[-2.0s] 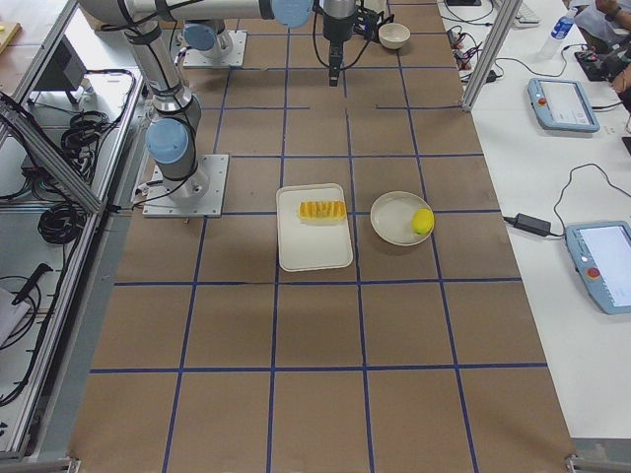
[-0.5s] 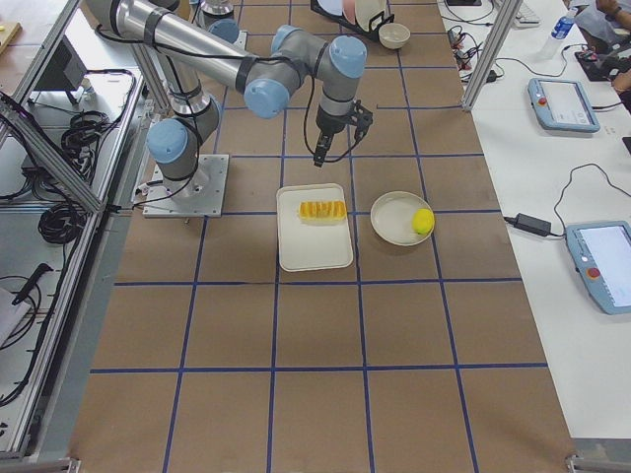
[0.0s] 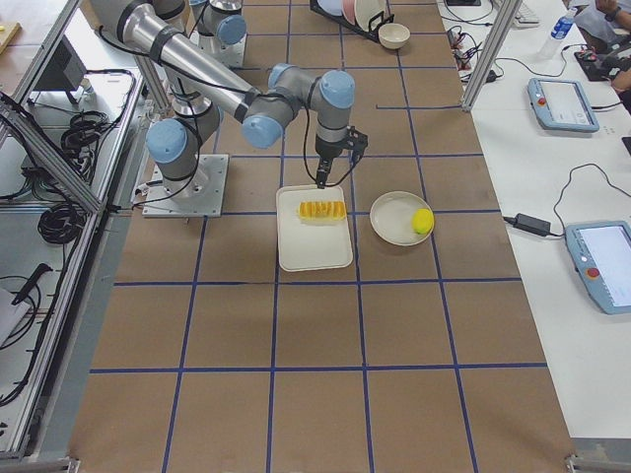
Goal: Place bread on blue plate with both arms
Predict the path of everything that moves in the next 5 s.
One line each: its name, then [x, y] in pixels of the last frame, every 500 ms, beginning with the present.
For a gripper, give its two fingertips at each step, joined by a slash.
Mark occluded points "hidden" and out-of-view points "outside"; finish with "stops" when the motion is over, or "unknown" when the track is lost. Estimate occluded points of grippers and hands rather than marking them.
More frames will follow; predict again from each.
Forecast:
ridged yellow bread: [322, 210] [322, 210] [322, 210] [322, 210] [322, 210] [322, 209] [321, 190] [318, 157] [316, 124] [326, 98] [336, 80]
blue plate: [332, 3] [332, 3] [332, 3] [332, 3] [332, 3] hidden hidden hidden hidden hidden [346, 36]
left gripper: [320, 188]/[321, 182] [330, 208]/[330, 201] [326, 212]/[326, 205] [321, 214]/[321, 206] [318, 215]/[318, 208] [318, 214]/[318, 206] [316, 194]/[316, 187] [312, 161]/[312, 154] [307, 128]/[307, 121] [318, 103]/[318, 96] [329, 85]/[329, 78]

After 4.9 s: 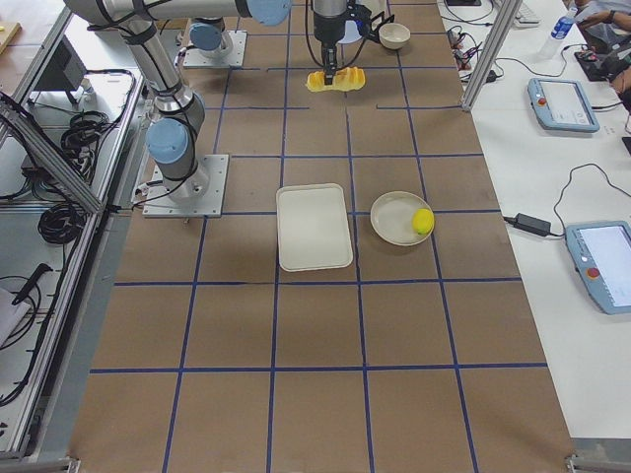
ridged yellow bread: [335, 80] [338, 80] [342, 81] [345, 81] [348, 83] [351, 86] [353, 90] [354, 96] [354, 102] [353, 107] [353, 110]
blue plate: [346, 28] [348, 62] [350, 97] [351, 106] stops
left gripper: [328, 85]/[328, 78] [331, 84]/[332, 78] [335, 84]/[336, 78] [338, 84]/[339, 78] [342, 85]/[343, 80] [346, 89]/[346, 83] [348, 94]/[348, 87] [349, 100]/[348, 93] [350, 105]/[348, 98] [351, 109]/[350, 102] [353, 109]/[351, 103]
right gripper: [349, 13]/[346, 11] [353, 44]/[350, 42] [356, 75]/[354, 74] [362, 73]/[361, 69] [363, 61]/[362, 56] [357, 47]/[355, 42] [353, 37]/[351, 33] outside outside outside outside

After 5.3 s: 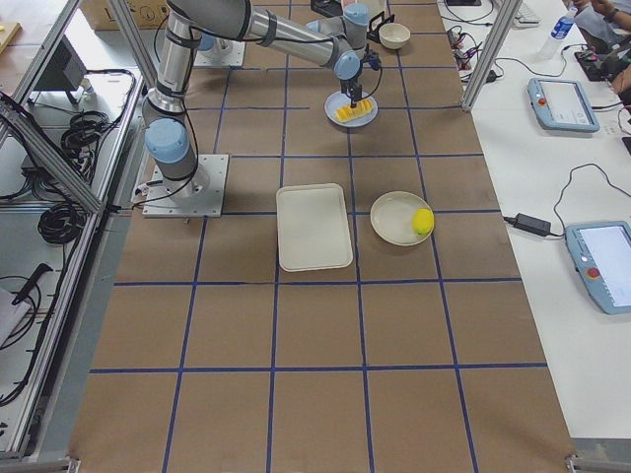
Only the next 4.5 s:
left gripper: [354, 108]/[352, 102] [368, 97]/[367, 91] [368, 92]/[367, 86] [359, 90]/[359, 83] [348, 85]/[348, 79] [353, 84]/[353, 78] [352, 86]/[352, 80] [348, 88]/[348, 82] stops

